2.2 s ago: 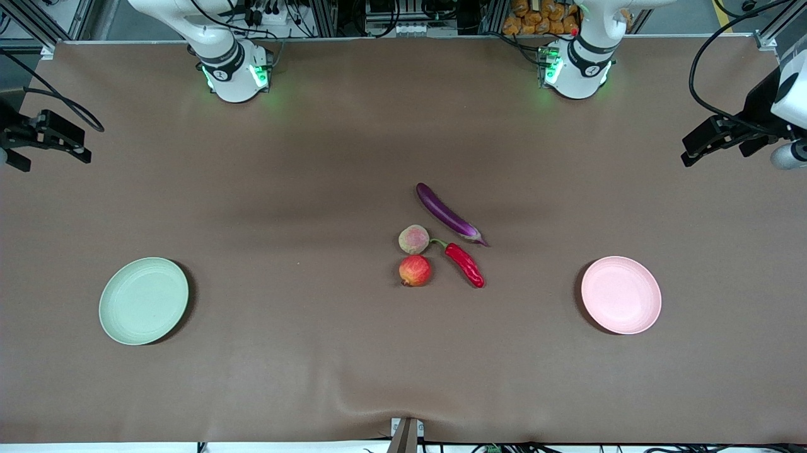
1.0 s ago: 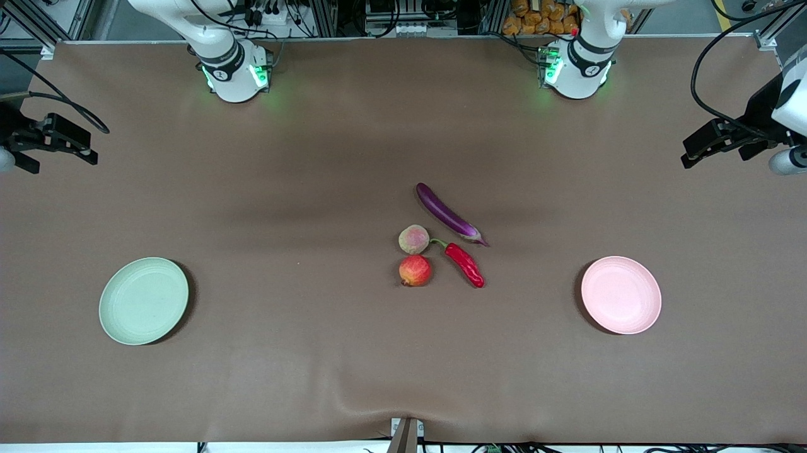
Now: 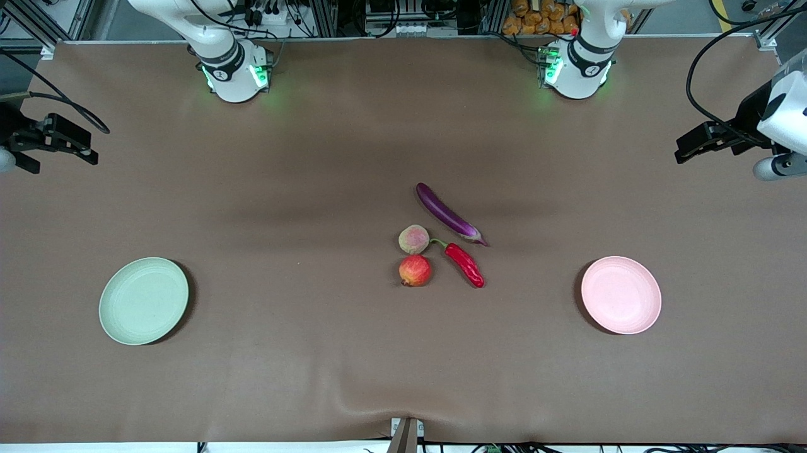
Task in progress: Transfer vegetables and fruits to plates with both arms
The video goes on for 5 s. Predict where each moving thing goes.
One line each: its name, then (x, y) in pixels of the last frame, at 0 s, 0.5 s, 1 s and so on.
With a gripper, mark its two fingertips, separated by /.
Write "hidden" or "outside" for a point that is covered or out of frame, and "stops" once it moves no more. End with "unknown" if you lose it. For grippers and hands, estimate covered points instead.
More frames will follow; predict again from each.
robot's left gripper: (679, 159)/(730, 151) (680, 159)/(731, 151) (678, 162)/(728, 153) (659, 169)/(707, 160) (570, 205)/(608, 187) (476, 249)/(504, 223) (457, 277)/(480, 251) (455, 281)/(477, 255) (454, 279)/(475, 254) (450, 277)/(469, 252) (455, 272)/(463, 261)
robot's right gripper: (41, 168)/(95, 160) (42, 168)/(95, 160) (42, 168)/(95, 160) (42, 168)/(95, 160) (42, 168)/(96, 160) (43, 169)/(96, 160) (43, 169)/(96, 160) (43, 169)/(96, 160) (43, 169)/(96, 160) (45, 170)/(98, 161) (59, 183)/(110, 175)

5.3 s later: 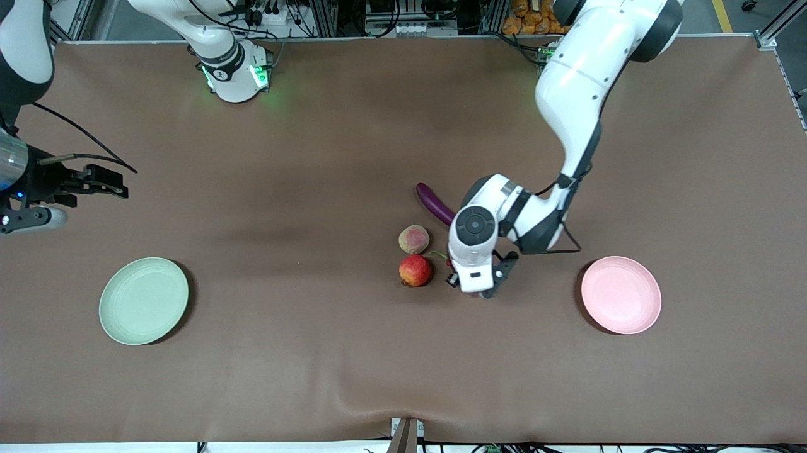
red chili pepper: (462, 271) (535, 275) (621, 285) (658, 295) (639, 297) stops
pale pink-green peach: (414, 239) (414, 239) (414, 239) (414, 239) (414, 239) (413, 239) (407, 235) (401, 231) (361, 230) (242, 257) (140, 260)
robot's left gripper: (460, 275)/(467, 265) (537, 283)/(545, 271) (616, 289)/(625, 278) (649, 297)/(658, 288) (630, 297)/(639, 289) (631, 294)/(643, 285) (636, 292)/(663, 270) (591, 278)/(617, 253) (525, 266)/(548, 239) (449, 242)/(466, 218) (435, 219)/(450, 197)
robot's right gripper: (77, 201)/(124, 193) (142, 238)/(184, 232) (259, 249)/(291, 262) (342, 251)/(369, 271) (372, 237)/(400, 255) (394, 232)/(422, 247) (400, 231)/(428, 245) (401, 229)/(422, 240) (352, 220)/(376, 232) (230, 253)/(258, 261) (117, 257)/(142, 257)

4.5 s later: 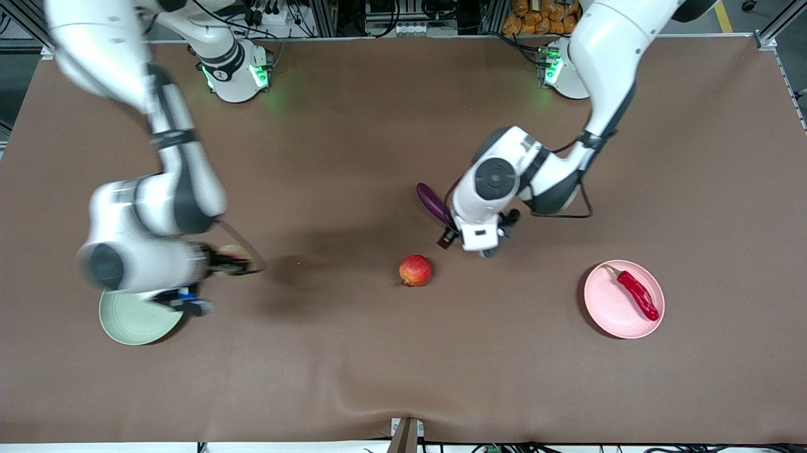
purple eggplant: (449, 215) (449, 215) (460, 221) (471, 227) (502, 242) (585, 277) (621, 293) (621, 303) (610, 306) stops
pale pink-green peach: (231, 259) (131, 260) (136, 266) (142, 271) (147, 276) (149, 276) hidden (149, 276) stops
robot's left gripper: (446, 239)/(462, 215) (434, 219)/(449, 198) (431, 218)/(444, 199) (433, 219)/(440, 208) (484, 241)/(493, 229) (575, 273)/(586, 264) (606, 287)/(617, 279) (606, 296)/(617, 289) (605, 303)/(627, 289) (622, 292)/(653, 274) (639, 274)/(675, 255)
robot's right gripper: (217, 255)/(244, 263) (116, 258)/(140, 258) (132, 271)/(155, 271) (127, 273)/(155, 273) (133, 267)/(161, 267) (201, 259)/(231, 269) (295, 250)/(322, 271) (366, 251)/(386, 278) (397, 256)/(414, 281) (405, 256)/(422, 281) (406, 261)/(420, 283)

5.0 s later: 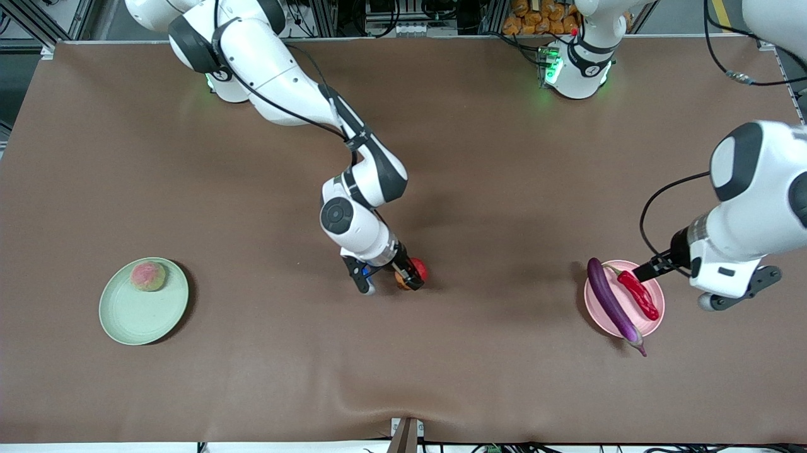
red pomegranate: (411, 273) (351, 267) (222, 277) (170, 296) (150, 309) stops
robot's left gripper: (637, 275)/(673, 255) (657, 255)/(698, 235) (668, 225)/(714, 209) (674, 216)/(721, 201) (680, 214)/(729, 200) (679, 206)/(730, 192) (688, 174)/(743, 165) (678, 145)/(732, 136) (687, 130)/(741, 120) (684, 122)/(737, 112) (688, 119)/(741, 110)
robot's right gripper: (406, 261)/(421, 283) (344, 254)/(365, 275) (208, 270)/(236, 278) (130, 301)/(159, 300) (137, 304)/(165, 303) (130, 295)/(163, 292) (113, 263)/(152, 262) (95, 218)/(143, 215) (55, 159)/(105, 157) (19, 148)/(76, 146) (18, 147)/(75, 144)

